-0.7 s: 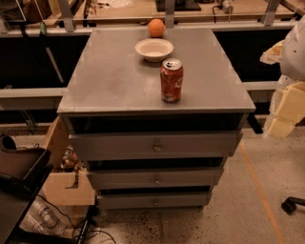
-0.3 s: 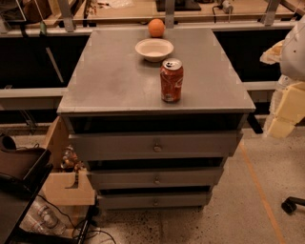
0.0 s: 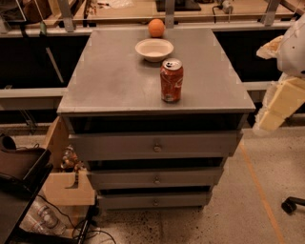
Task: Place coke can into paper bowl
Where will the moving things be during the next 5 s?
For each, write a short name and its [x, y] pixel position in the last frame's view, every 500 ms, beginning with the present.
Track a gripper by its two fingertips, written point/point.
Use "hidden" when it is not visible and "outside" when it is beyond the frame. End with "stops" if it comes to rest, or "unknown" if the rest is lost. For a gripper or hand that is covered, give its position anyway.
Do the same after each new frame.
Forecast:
robot gripper: [258, 132]/[258, 53] [235, 108]/[247, 38] [216, 94]/[239, 31] [206, 88]/[233, 29] [204, 88]/[232, 29] [193, 92]/[220, 47] [186, 94]/[212, 58] [179, 93]/[203, 62] [168, 88]/[190, 60] [157, 81]/[175, 58] [155, 74]/[168, 57]

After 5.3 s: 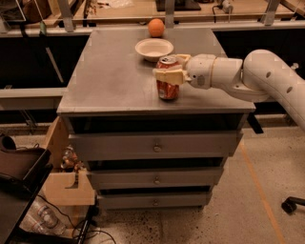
red coke can: [168, 78] [167, 76] [166, 71] [170, 44] [171, 24] [169, 12] [167, 10] [165, 16] [162, 23] [158, 28] [154, 32]
robot gripper: [155, 72]/[167, 58] [154, 71]/[165, 56] [152, 66]/[164, 51] [157, 40]/[168, 25] [158, 19]/[169, 8] [156, 6]/[168, 0] [155, 3]/[166, 0] [154, 10]/[165, 2] [151, 18]/[163, 8] [147, 22]/[159, 12] [143, 27]/[155, 17]

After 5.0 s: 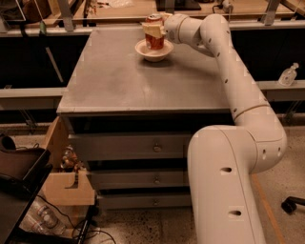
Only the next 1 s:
red coke can: [154, 32] [155, 37] [153, 38]
robot gripper: [143, 27]/[155, 17] [143, 33]/[155, 23] [142, 33]/[154, 23]

